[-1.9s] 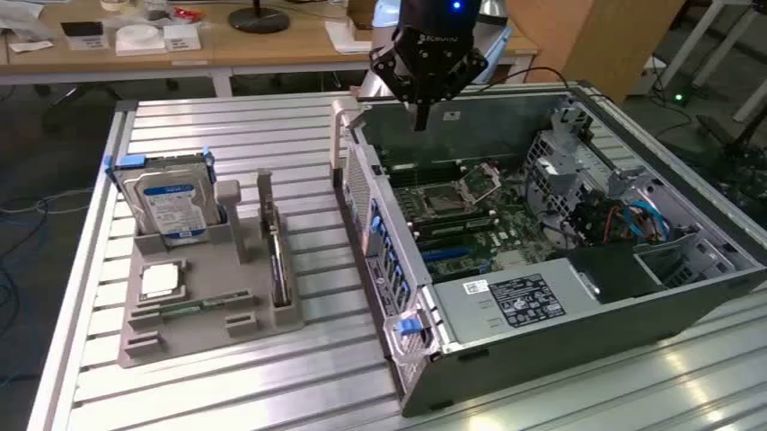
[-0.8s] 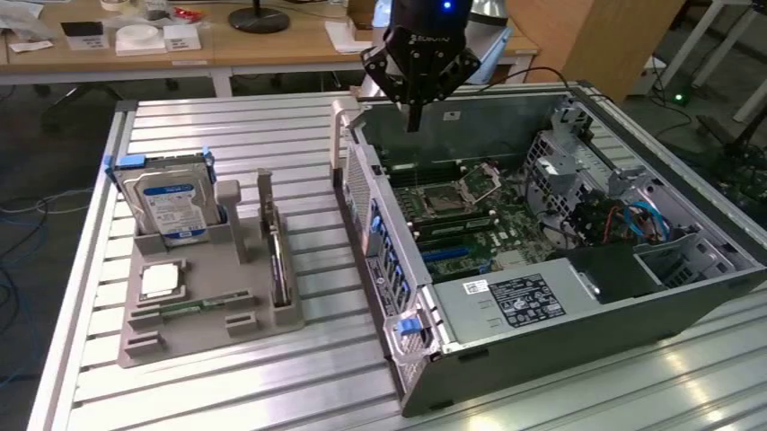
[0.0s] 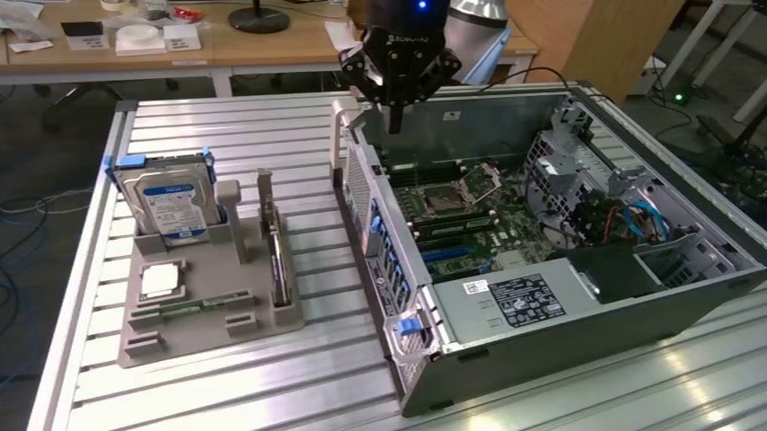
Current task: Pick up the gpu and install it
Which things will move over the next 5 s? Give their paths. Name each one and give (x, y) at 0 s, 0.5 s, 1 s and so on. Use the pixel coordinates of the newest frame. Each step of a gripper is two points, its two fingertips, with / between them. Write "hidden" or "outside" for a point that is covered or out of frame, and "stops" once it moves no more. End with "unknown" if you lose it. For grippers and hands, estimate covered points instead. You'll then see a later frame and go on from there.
gripper: (392, 129)/(391, 129) (385, 130)/(385, 130) (378, 131)/(378, 131) (371, 131)/(371, 131) (363, 132)/(362, 132) (355, 133)/(354, 133) (347, 134)/(346, 134) (337, 135)/(337, 135) (328, 136)/(328, 136) (320, 137)/(319, 137) (310, 138)/(310, 138)

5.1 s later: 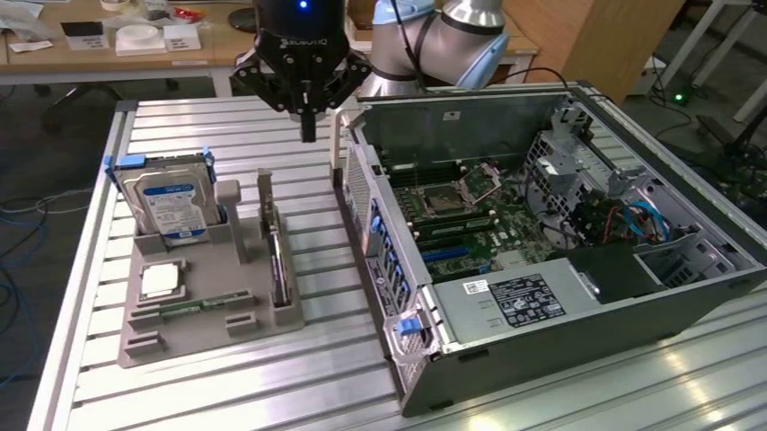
gripper: (309, 138)/(308, 138) (299, 139)/(299, 139) (289, 140)/(289, 140) (280, 141)/(279, 141) (270, 142)/(269, 142) (260, 143)/(260, 143) (250, 144)/(250, 144) (244, 144)/(243, 145) stops

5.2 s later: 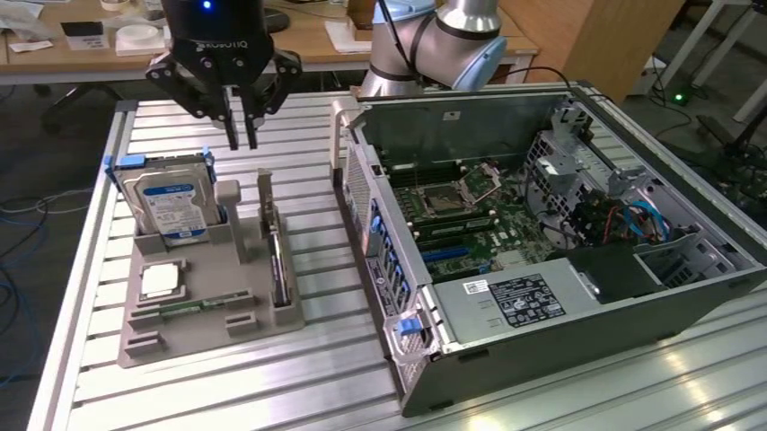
gripper: (247, 144)/(240, 145) (256, 144)/(230, 145) (267, 141)/(218, 144) (272, 140)/(212, 144) (272, 143)/(212, 149) (273, 150)/(213, 156) (273, 158)/(215, 165) (275, 168)/(216, 175) (276, 175)/(218, 182) (278, 181)/(221, 188) (279, 186)/(223, 194)

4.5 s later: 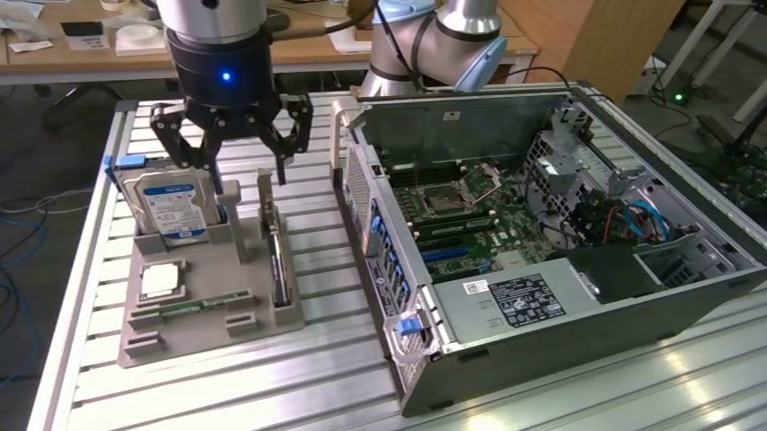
gripper: (278, 181)/(221, 188) (279, 186)/(223, 194) (279, 192)/(224, 200) (280, 196)/(226, 204) (280, 202)/(227, 210) (282, 207)/(229, 216) (284, 213)/(232, 221) (287, 216)/(236, 224) (288, 220)/(237, 228) (289, 225)/(239, 233) (290, 229)/(240, 237)

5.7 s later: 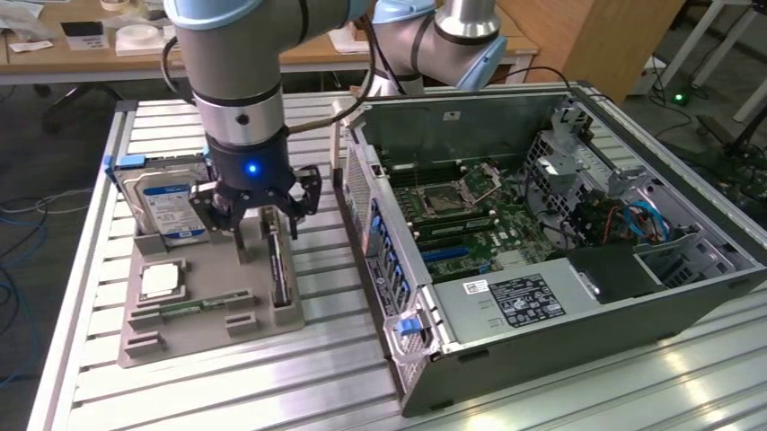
gripper: (291, 236)/(242, 244) (291, 241)/(243, 249) (292, 245)/(245, 253) (293, 249)/(246, 257) (293, 252)/(247, 260) (294, 255)/(248, 262) (294, 257)/(249, 264) stops

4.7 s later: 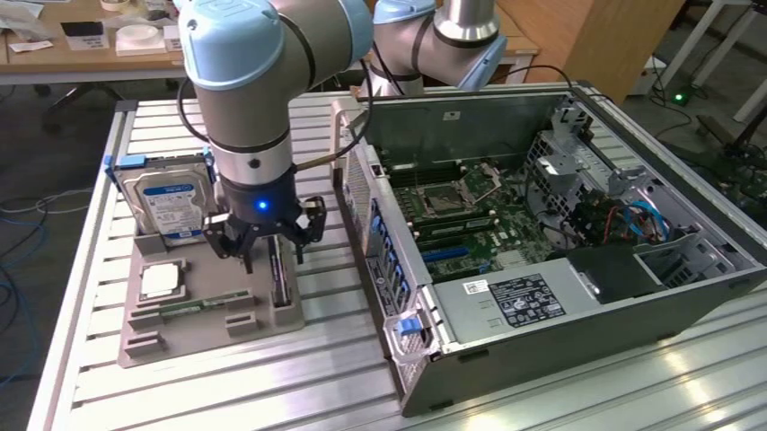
gripper: (296, 260)/(251, 268) (296, 260)/(251, 268) (291, 262)/(256, 268) (289, 263)/(259, 269) (289, 263)/(260, 268) (285, 264)/(265, 268) stops

